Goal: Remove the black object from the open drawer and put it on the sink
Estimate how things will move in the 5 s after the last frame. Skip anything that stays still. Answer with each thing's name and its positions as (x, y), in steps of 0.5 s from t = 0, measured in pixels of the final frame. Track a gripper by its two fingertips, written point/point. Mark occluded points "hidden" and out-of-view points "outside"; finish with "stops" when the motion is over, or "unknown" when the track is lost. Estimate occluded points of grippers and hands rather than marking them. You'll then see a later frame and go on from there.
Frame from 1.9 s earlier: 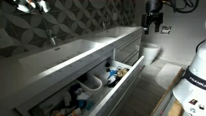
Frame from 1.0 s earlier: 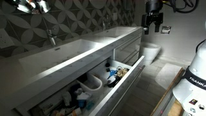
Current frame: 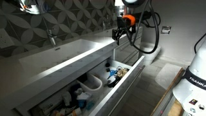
gripper: (129, 40)/(118, 44) (125, 49)/(115, 53) (126, 53)/(116, 57) (126, 52)/(116, 57) (124, 55)/(115, 59) (121, 56)/(112, 61) (118, 63)/(110, 67) (115, 65)/(108, 69) (113, 64)/(106, 68) (112, 62)/(105, 67) (111, 63)/(104, 68)

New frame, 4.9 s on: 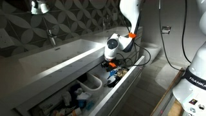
gripper: (111, 63)/(104, 67) (111, 64)/(104, 68) (110, 64)/(105, 67) (109, 65)/(106, 66) (108, 65)/(108, 65) (107, 67)/(107, 67) (107, 65)/(106, 66) (109, 63)/(105, 65) (109, 64)/(106, 66) stops

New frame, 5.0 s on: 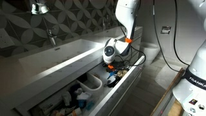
small round black object: hidden hidden hidden (109, 68) (112, 69) (114, 68) (112, 67) (108, 64) (107, 64) (107, 64) (104, 55)
gripper: (109, 65)/(108, 66) (108, 65)/(108, 66) (107, 68)/(107, 68) (109, 68)/(108, 68) (113, 68)/(112, 68) (115, 68)/(114, 69) (113, 68)/(113, 68) (109, 65)/(108, 65) (108, 64)/(107, 64) (107, 64)/(107, 65) (104, 56)/(103, 57)

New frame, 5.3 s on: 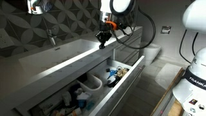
small round black object: (102, 47) (103, 30) (105, 25) (105, 26) (105, 28) (107, 31) (108, 33) (104, 38) (100, 38) stops
gripper: (102, 47)/(102, 47) (104, 29)/(103, 29) (106, 24)/(105, 24) (106, 25)/(105, 25) (105, 28)/(105, 28) (107, 31)/(106, 30) (109, 32)/(108, 32) (104, 38)/(104, 38) (101, 37)/(98, 37) (101, 33)/(93, 32) (106, 27)/(97, 27)

